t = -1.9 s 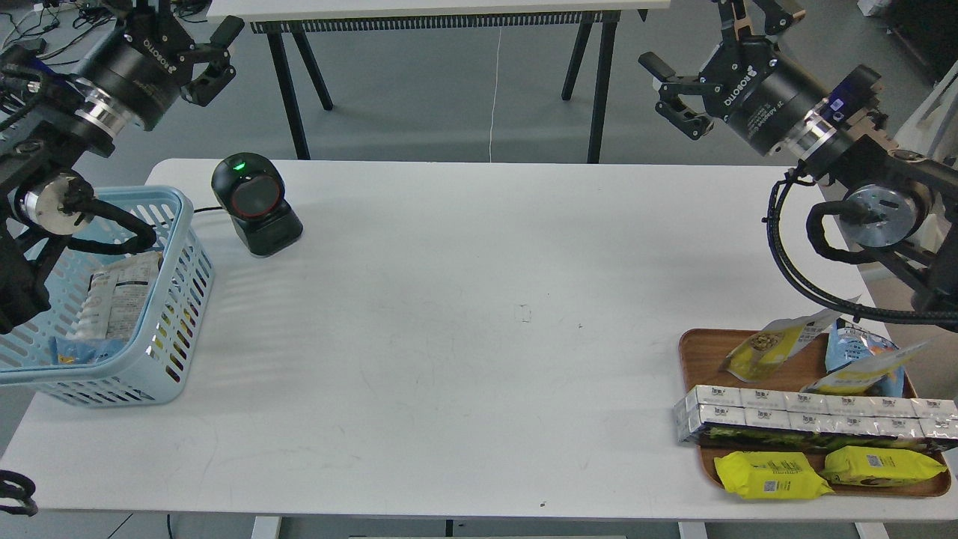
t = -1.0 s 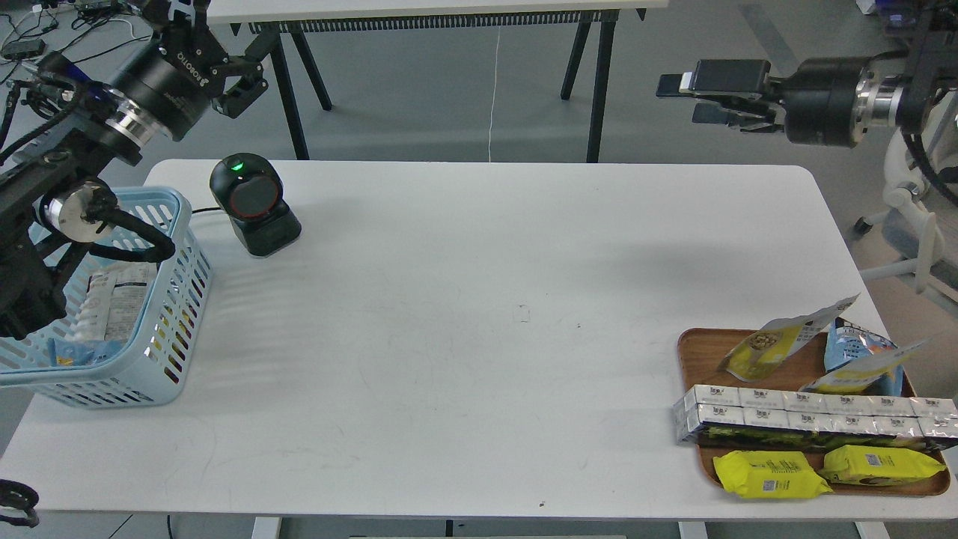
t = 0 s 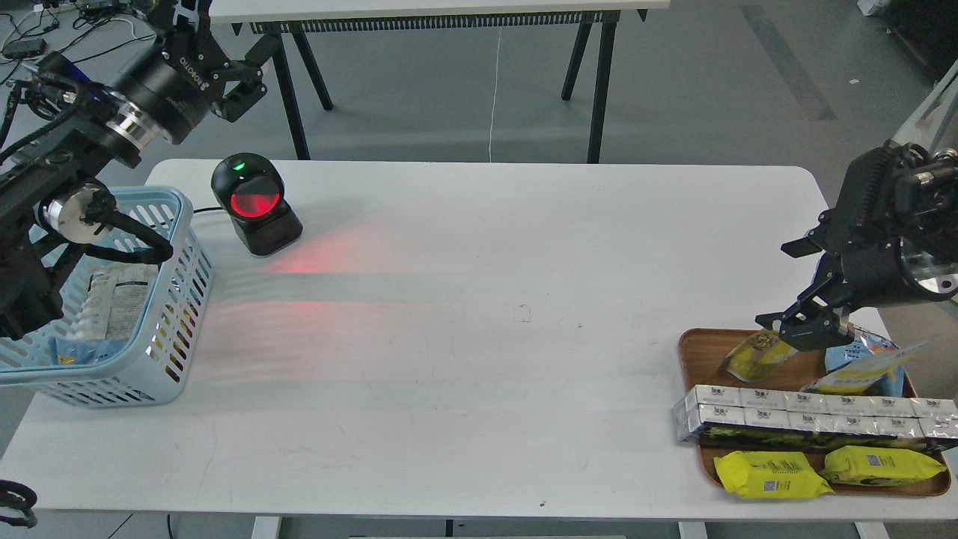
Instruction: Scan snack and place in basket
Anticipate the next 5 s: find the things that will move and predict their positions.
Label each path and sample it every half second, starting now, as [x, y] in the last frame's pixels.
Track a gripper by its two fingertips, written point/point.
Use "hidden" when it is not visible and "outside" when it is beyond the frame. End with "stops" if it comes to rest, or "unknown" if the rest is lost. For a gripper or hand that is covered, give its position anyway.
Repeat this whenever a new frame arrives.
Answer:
yellow and white snack pouch: [780, 343] [780, 343] [780, 343] [766, 321] [725, 273] [533, 272] [428, 305] [429, 327] stops
robot's left gripper: outside/[274, 46] outside/[274, 50] outside/[270, 53] outside/[264, 53] outside/[261, 50] outside/[253, 47] outside/[245, 44] outside/[237, 44] outside/[238, 34] outside/[223, 39] outside
robot's right gripper: [762, 316]/[786, 249] [771, 340]/[794, 278] [792, 337]/[813, 295] [782, 303]/[782, 303] [747, 258]/[747, 258] [532, 218]/[532, 218] [420, 294]/[420, 294] [430, 339]/[423, 271] [388, 205]/[419, 150] outside/[557, 10] outside

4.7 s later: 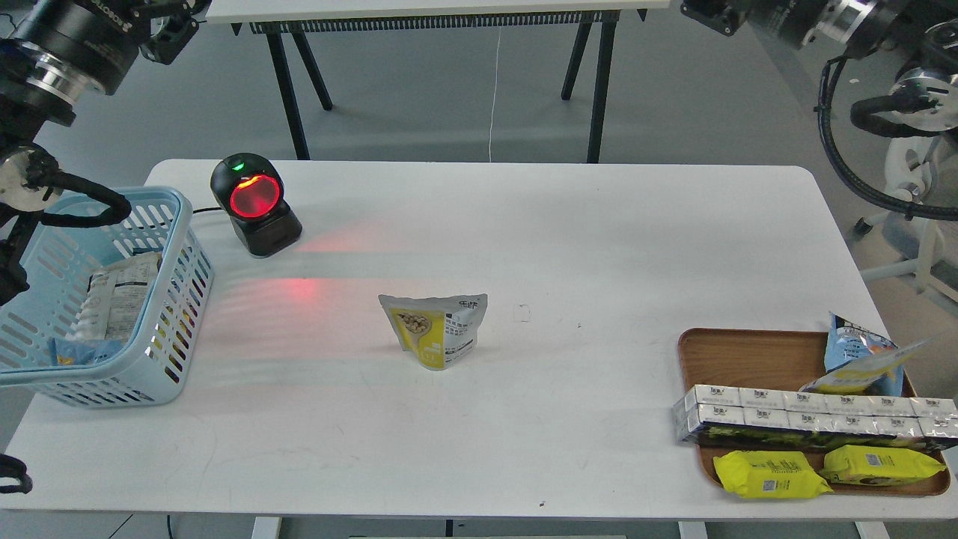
yellow and white snack pouch: [434, 328] [434, 328] [434, 328] [434, 328] [434, 328] [434, 328] [438, 339] [409, 287] [351, 189] [292, 182] [231, 125]
robot's left gripper: outside outside outside [451, 284]/[418, 224] [440, 316]/[411, 261] [435, 325]/[416, 291] [431, 325]/[431, 325] [423, 267]/[423, 267] [341, 173]/[341, 173] [275, 150]/[275, 150] [238, 95]/[238, 95]
robot's right gripper: outside outside outside outside/[766, 19] outside/[787, 21] outside/[797, 36] outside/[813, 44] outside/[821, 41] outside/[827, 35] outside/[828, 34] outside/[822, 41]

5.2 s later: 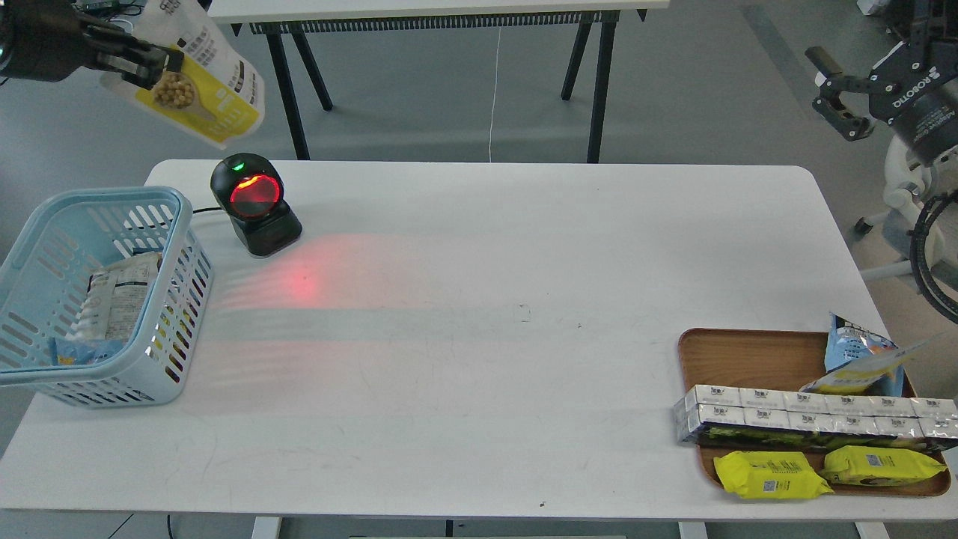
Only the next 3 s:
yellow and white snack pouch: [192, 73] [28, 117] [45, 226] [77, 278] [94, 283] stops
robot's left gripper: [170, 59]/[170, 59] outside [12, 236]/[12, 236] [95, 271]/[53, 245] [233, 67]/[191, 72] outside outside/[439, 7]
robot's right gripper: outside/[820, 43] outside/[817, 50] outside/[819, 54] outside/[811, 67] [805, 5]/[750, 79] [719, 14]/[676, 87] [687, 31]/[651, 102]

